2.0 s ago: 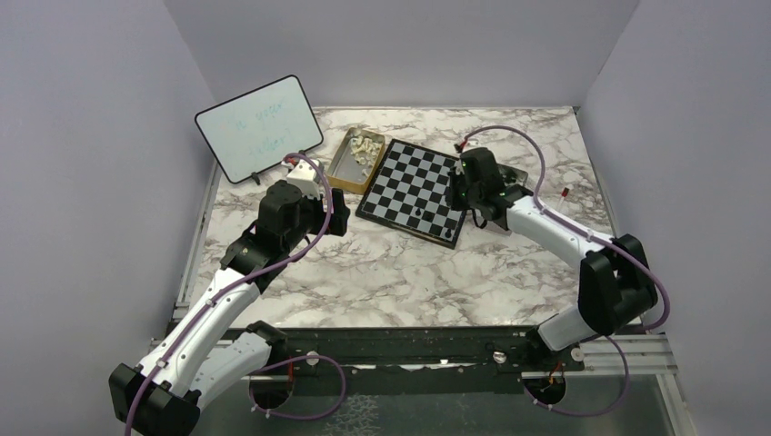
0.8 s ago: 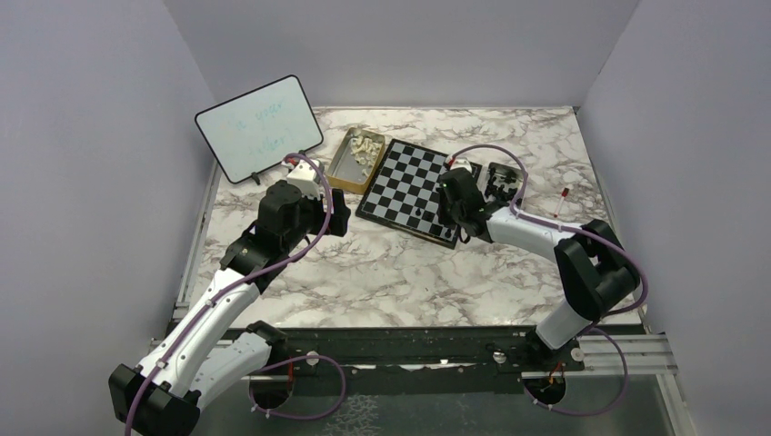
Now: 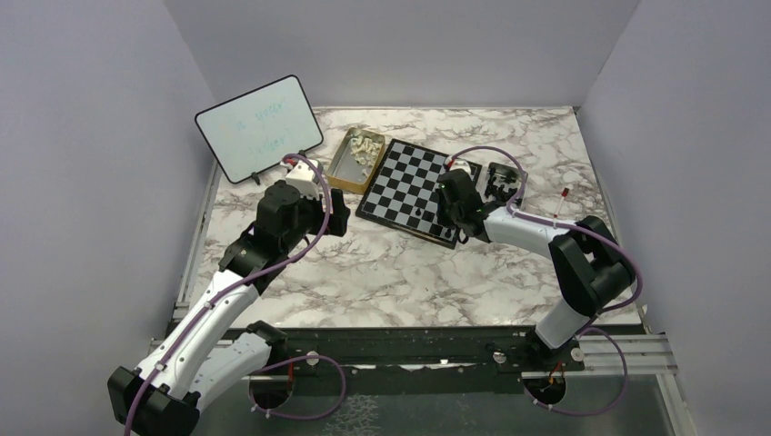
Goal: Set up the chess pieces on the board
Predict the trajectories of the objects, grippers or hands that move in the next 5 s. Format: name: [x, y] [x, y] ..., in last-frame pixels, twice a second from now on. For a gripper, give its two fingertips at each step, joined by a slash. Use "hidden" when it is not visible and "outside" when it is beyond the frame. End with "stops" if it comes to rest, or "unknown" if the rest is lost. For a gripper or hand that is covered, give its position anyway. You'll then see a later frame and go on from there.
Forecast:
robot's right gripper: [439, 213]/[441, 212] [439, 213]/[441, 213] [439, 214]/[441, 214] [438, 215]/[442, 215] [437, 217]/[443, 217] [434, 215]/[442, 215] [434, 218]/[443, 218] [434, 205]/[444, 205] [483, 177]/[491, 178] [508, 182]/[515, 183] [503, 185]/[510, 187]

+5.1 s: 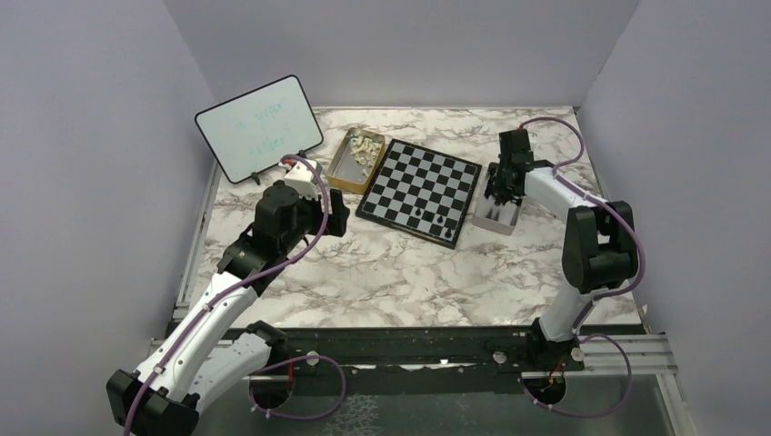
black chess piece: [490, 213] [490, 213] [489, 212] [488, 211] [489, 211] hidden [449, 193] [421, 199] [410, 201] [408, 201] [399, 196]
robot's left gripper: [313, 203]/[348, 209] [314, 203]/[349, 210] [314, 203]/[349, 210] [314, 203]/[349, 210] [315, 203]/[350, 210] [315, 204]/[351, 211] [341, 194]/[370, 198] [386, 198]/[403, 194] [406, 201]/[416, 195] [412, 198]/[414, 197] [401, 198]/[403, 198]
robot's right gripper: [502, 188]/[509, 190] [501, 192]/[508, 196] [498, 196]/[506, 200] [494, 195]/[506, 199] [497, 196]/[504, 197] [507, 187]/[514, 188] [456, 188]/[462, 187] [420, 204]/[424, 199] [412, 208]/[415, 203] [411, 210]/[415, 203] [417, 224]/[441, 203]

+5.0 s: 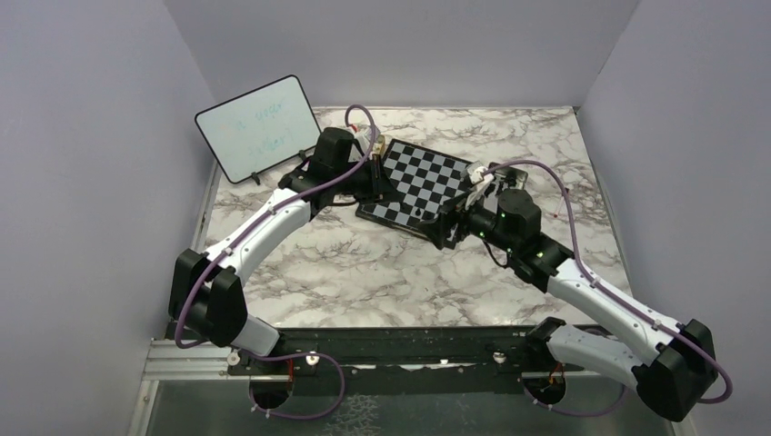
robot's left gripper: [400, 198]/[402, 198] [397, 200]/[401, 201] [403, 204]/[407, 205] [407, 215]/[410, 216] [412, 217]/[415, 218] [410, 217]/[416, 218] [410, 216]/[418, 218] [412, 216]/[419, 217] [412, 215]/[420, 217] [413, 215]/[422, 217] [403, 210]/[424, 215]
robot's right gripper: [417, 224]/[442, 203] [451, 204]/[486, 204] [489, 200]/[522, 211] [487, 206]/[520, 216] [487, 206]/[521, 215] [486, 206]/[520, 215] stops

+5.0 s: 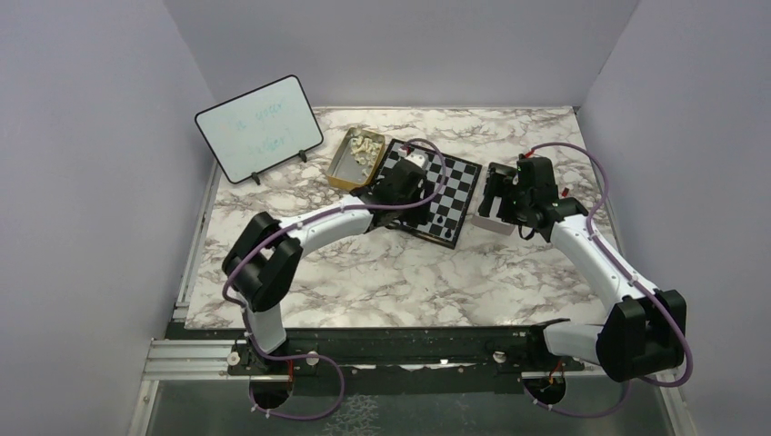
black chess piece: hidden hidden [495, 214] [495, 214] [495, 214] [495, 212] [498, 209] [470, 204] [426, 197] [407, 198] [408, 200]
robot's left gripper: [402, 208]/[425, 214] [351, 177]/[383, 180] [334, 207]/[366, 213] [324, 201]/[358, 207] [324, 201]/[358, 207] [324, 201]/[358, 207] [324, 201]/[358, 207] [338, 202]/[369, 208] [377, 186]/[399, 187] [397, 190]/[410, 187] [405, 198]/[410, 196]
robot's right gripper: [482, 209]/[514, 216] [484, 198]/[509, 202] [498, 185]/[508, 187] [498, 185]/[506, 187] [496, 190]/[504, 192] [498, 190]/[504, 192] [503, 192]/[510, 193] [493, 188]/[500, 187] [429, 201]/[433, 197] [409, 210]/[412, 204] [407, 209]/[411, 203]

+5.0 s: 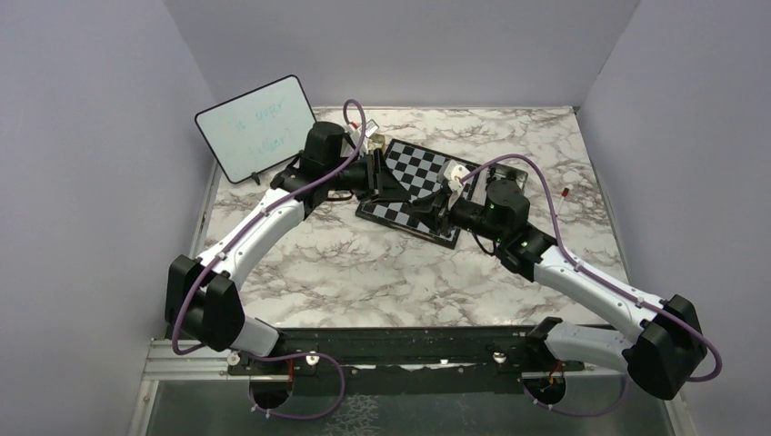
robot's left gripper: [405, 198]/[411, 195] [408, 197]/[410, 196] [394, 195]/[396, 195] [401, 199]/[403, 199] [399, 202]/[402, 203] [400, 208]/[403, 208] [401, 211]/[405, 212] stops
robot's right gripper: [407, 209]/[411, 203] [407, 211]/[412, 201] [415, 225]/[440, 203] [438, 227]/[471, 216] [447, 227]/[481, 217] stops

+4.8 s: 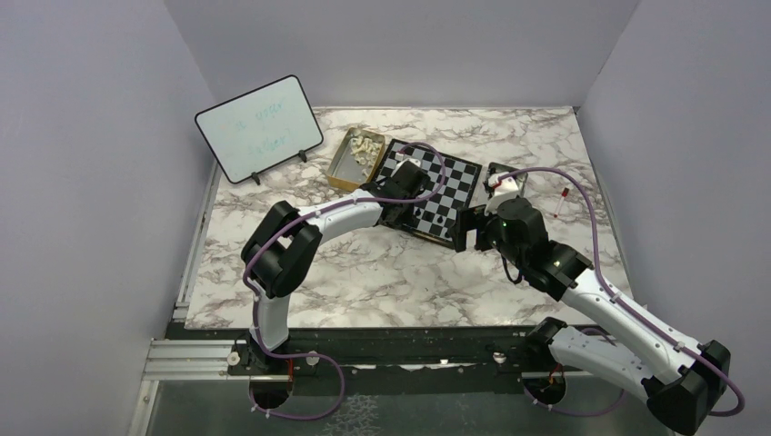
black chess piece: hidden hidden hidden hidden hidden [498, 213] [497, 213] [495, 212] hidden hidden [416, 202]
robot's left gripper: [400, 214]/[407, 216] [398, 205]/[413, 207] [367, 171]/[399, 171] [346, 205]/[378, 211] [331, 206]/[365, 212] [330, 206]/[363, 213] [329, 205]/[363, 212] [329, 205]/[363, 213] [337, 208]/[370, 213] [378, 205]/[401, 202] [404, 199]/[416, 193]
robot's right gripper: [450, 227]/[485, 219] [449, 226]/[484, 220] [451, 218]/[488, 216] [497, 196]/[512, 199] [497, 192]/[507, 196] [495, 191]/[503, 196] [490, 194]/[497, 198] [494, 191]/[499, 194] [484, 183]/[490, 183] [429, 204]/[433, 200] [416, 210]/[419, 205]

